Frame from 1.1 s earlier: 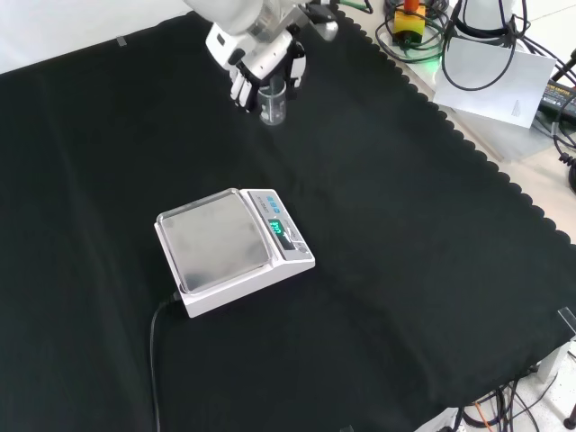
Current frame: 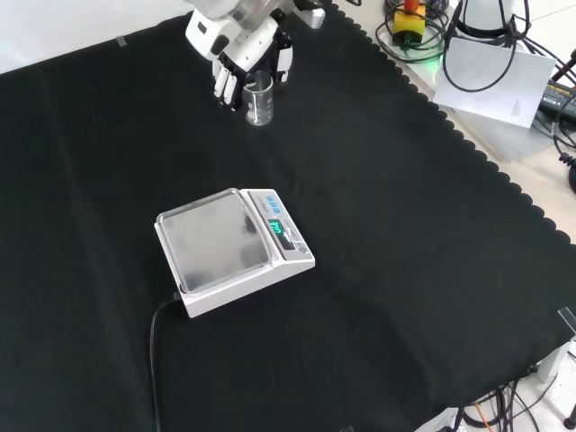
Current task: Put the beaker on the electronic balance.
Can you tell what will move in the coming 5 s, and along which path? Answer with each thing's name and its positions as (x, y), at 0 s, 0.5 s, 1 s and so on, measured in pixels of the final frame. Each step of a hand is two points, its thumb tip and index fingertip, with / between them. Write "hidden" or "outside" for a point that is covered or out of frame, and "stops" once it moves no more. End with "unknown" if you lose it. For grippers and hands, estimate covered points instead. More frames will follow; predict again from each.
clear glass beaker: (258, 99) (246, 124) (235, 147) (231, 164) (233, 171) (224, 177) (230, 193) (229, 201) (223, 201) (218, 201) (199, 198)
five-fingered robot hand: (277, 87)/(238, 105) (265, 110)/(225, 130) (253, 131)/(214, 156) (248, 148)/(209, 174) (250, 154)/(213, 183) (241, 161)/(207, 192) (246, 176)/(215, 207) (243, 183)/(214, 213) (240, 188)/(209, 217) (236, 193)/(205, 220) (219, 193)/(185, 220)

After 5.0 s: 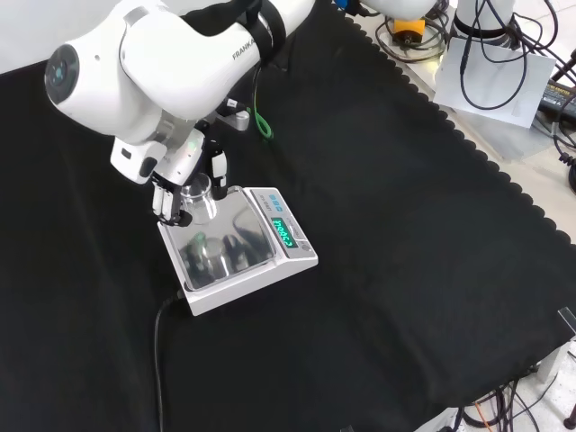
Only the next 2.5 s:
clear glass beaker: (199, 198) (213, 207) (226, 221) (234, 219) (240, 219) (238, 215)
five-fingered robot hand: (219, 193)/(185, 220) (232, 201)/(201, 229) (245, 216)/(214, 244) (254, 217)/(222, 245) (276, 220)/(208, 259) (264, 212)/(189, 251)

